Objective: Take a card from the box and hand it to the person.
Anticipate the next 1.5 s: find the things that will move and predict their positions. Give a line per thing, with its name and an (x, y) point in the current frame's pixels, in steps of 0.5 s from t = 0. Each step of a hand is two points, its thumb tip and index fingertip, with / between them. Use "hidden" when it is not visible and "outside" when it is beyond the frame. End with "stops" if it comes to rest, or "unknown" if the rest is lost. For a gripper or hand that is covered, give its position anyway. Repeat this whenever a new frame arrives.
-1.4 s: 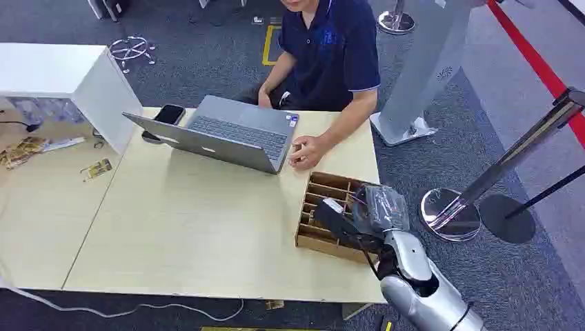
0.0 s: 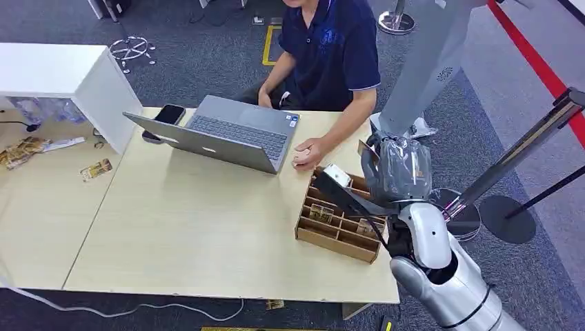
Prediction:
small brown printed card: (369, 151) (337, 150) (317, 149) hidden
robot hand: (367, 153)/(373, 144) (336, 146)/(340, 139) (316, 144)/(320, 138) (314, 148)/(318, 141)
human hand on the right: (296, 149)/(293, 162) (300, 143)/(296, 156) (304, 140)/(300, 153) (306, 141)/(303, 154)

